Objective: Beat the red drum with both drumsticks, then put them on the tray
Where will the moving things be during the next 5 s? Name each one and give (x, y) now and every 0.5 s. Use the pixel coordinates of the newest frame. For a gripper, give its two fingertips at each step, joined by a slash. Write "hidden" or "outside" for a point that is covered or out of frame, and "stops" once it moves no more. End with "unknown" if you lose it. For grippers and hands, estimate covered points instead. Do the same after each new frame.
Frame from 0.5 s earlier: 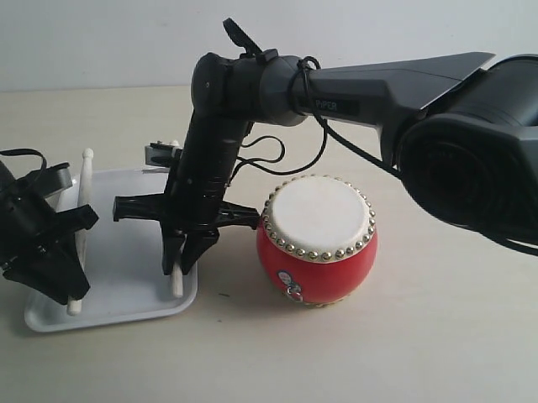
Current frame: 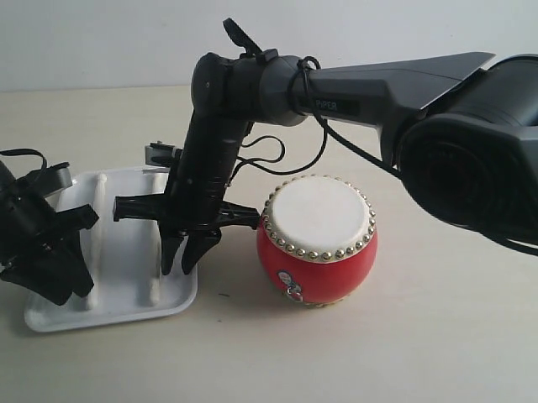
white wooden drumstick: (96, 241) (106, 241) (117, 240) stops
white wooden drumstick: (156, 238) (162, 236) (167, 235) stops
robot's left gripper: (68, 302)/(89, 295) (72, 237)/(72, 237) outside outside outside outside outside stops
robot's right gripper: (164, 271)/(185, 272) (203, 168)/(204, 167) (287, 140)/(288, 140) outside (528, 235)/(528, 235) (528, 236)/(528, 236) (527, 237)/(527, 237) (527, 237)/(527, 237) (529, 229)/(529, 228) outside outside

